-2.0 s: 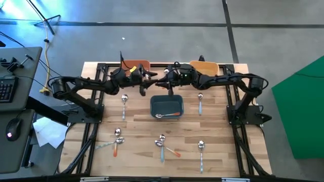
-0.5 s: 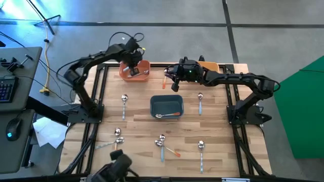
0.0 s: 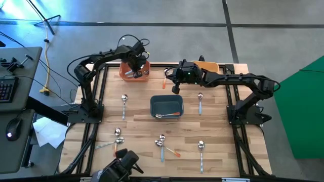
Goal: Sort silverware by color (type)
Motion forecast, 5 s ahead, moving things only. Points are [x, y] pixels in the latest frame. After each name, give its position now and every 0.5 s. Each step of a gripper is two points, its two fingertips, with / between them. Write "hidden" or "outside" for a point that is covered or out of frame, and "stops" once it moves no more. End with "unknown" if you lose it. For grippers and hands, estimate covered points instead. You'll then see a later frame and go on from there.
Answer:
spoon with patterned white handle: [111, 143] [111, 143] [111, 143] [111, 143] [111, 143] [111, 143] [114, 141] [118, 138] [122, 135] [144, 117] [159, 96]
robot's left gripper: [137, 69]/[138, 70] [138, 65]/[139, 67] [137, 81]/[137, 81] [132, 117]/[132, 117] [114, 136]/[114, 138] [108, 140]/[110, 145] [109, 140]/[110, 143] [110, 142]/[110, 143] [119, 137]/[119, 138] [144, 119]/[144, 119] [160, 97]/[160, 97]
robot's right gripper: [167, 77]/[167, 77] [166, 77]/[166, 77] [169, 81]/[169, 81] [178, 92]/[178, 92] [179, 91]/[179, 91] [179, 91]/[179, 91] [179, 91]/[179, 91] [179, 91]/[179, 91] [179, 91]/[179, 91] [180, 89]/[180, 89] [179, 95]/[180, 89]

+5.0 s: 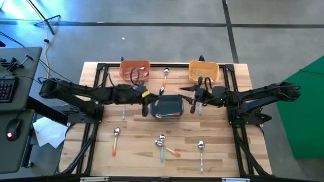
spoon with patterned white handle: [159, 96] [167, 97] [168, 97] [168, 96] [168, 96] [168, 96] [170, 97] [177, 93] [189, 81] [201, 70] [201, 72]
robot's left gripper: [160, 97]/[160, 97] [167, 96]/[167, 97] [170, 97]/[170, 97] [170, 96]/[170, 96] [170, 96]/[170, 96] [170, 96]/[170, 96] [170, 96]/[170, 100] [167, 96]/[167, 102] [162, 99]/[163, 104] [162, 100]/[162, 105] [162, 103]/[162, 109]
robot's right gripper: [179, 95]/[180, 89] [173, 103]/[173, 95] [169, 104]/[169, 96] [168, 99]/[168, 98] [168, 99]/[168, 98] [168, 100]/[168, 98] [169, 99]/[169, 99] [182, 89]/[182, 89] [203, 72]/[204, 72] [208, 74]/[209, 74] [209, 77]/[209, 76]

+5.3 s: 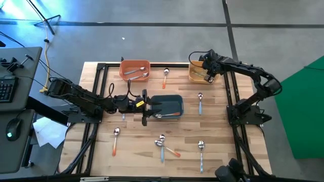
orange-handled spoon: [167, 148] [167, 148] [167, 148] [167, 148] [167, 148] [167, 148] [165, 142] [164, 111] [166, 107] stops
robot's left gripper: [162, 104]/[162, 110] [161, 111]/[161, 116] [157, 113]/[157, 115] [157, 111]/[157, 112] [157, 112]/[157, 112] [156, 112]/[156, 112] [155, 113]/[155, 113] stops
robot's right gripper: [210, 72]/[212, 69] [197, 85]/[197, 85] [188, 117]/[188, 117] [174, 143]/[175, 139] [170, 152]/[171, 146] [171, 150]/[172, 146] [169, 143]/[169, 142] [171, 112]/[171, 112] [169, 106]/[169, 106] [169, 105]/[170, 102] [180, 102]/[180, 102]

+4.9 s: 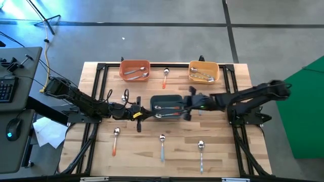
spoon with patterned white handle: [124, 106] [124, 106] [124, 106] [124, 106] [124, 106] [124, 106] [124, 106] [125, 104] [126, 101] [136, 97] [151, 87]
robot's left gripper: [156, 114]/[156, 114] [158, 113]/[158, 113] [157, 111]/[157, 111] [152, 107]/[152, 108] [129, 103]/[133, 106] [121, 101]/[124, 104] [122, 100]/[126, 102] [124, 100]/[126, 101] [128, 98]/[128, 98] [139, 92]/[139, 92] [151, 84]/[151, 84]
robot's right gripper: [177, 103]/[177, 103] [192, 98]/[192, 98] [196, 99]/[196, 99] [196, 99]/[196, 99] [196, 99]/[196, 99] [196, 99]/[196, 99] [196, 99]/[196, 99] [196, 99]/[196, 99] [196, 99]/[196, 99] [197, 96]/[197, 96] [193, 96]/[193, 92]

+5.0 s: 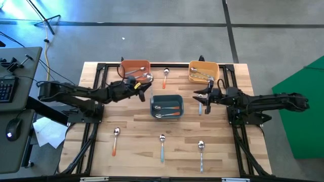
spoon with patterned white handle: [151, 87] [166, 83] [177, 85] [181, 85] [186, 82] [190, 78] [194, 78] [198, 77] [201, 76] hidden hidden
robot's left gripper: [151, 84]/[151, 84] [166, 77]/[166, 77] [179, 82]/[179, 82] [181, 84]/[181, 84] [181, 86]/[181, 86] [174, 83]/[175, 87] [169, 78]/[169, 80] [154, 69]/[155, 69] [152, 70]/[152, 70] [149, 72]/[149, 72] [146, 72]/[146, 72]
robot's right gripper: [193, 96]/[193, 92] [187, 93]/[189, 88] [180, 98]/[181, 92] [178, 99]/[178, 94] [178, 95]/[178, 94] [192, 80]/[192, 80] [205, 73]/[205, 72] [209, 75]/[209, 75] [208, 76]/[209, 74] [200, 83]/[201, 82] [195, 88]/[198, 86]

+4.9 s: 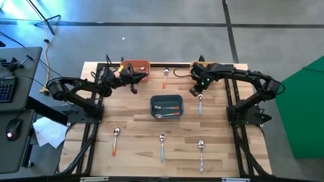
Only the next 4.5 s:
blue-handled spoon: [200, 103] [200, 103] [200, 103] [200, 103] [200, 103] [196, 95] [181, 84] [170, 77] stops
robot's left gripper: [147, 74]/[147, 74] [148, 75]/[148, 75] [149, 76]/[149, 76] [149, 77]/[149, 77] [149, 78]/[149, 78] [149, 77]/[149, 77] [152, 81]/[152, 83] [156, 81]/[158, 87] [166, 78]/[168, 84] [171, 79]/[171, 80]
robot's right gripper: [197, 91]/[199, 89] [198, 84]/[200, 82] [202, 95]/[204, 94] [200, 99]/[205, 98] [199, 99]/[202, 99] [195, 94]/[196, 94] [178, 78]/[178, 78] [167, 74]/[167, 74] stops

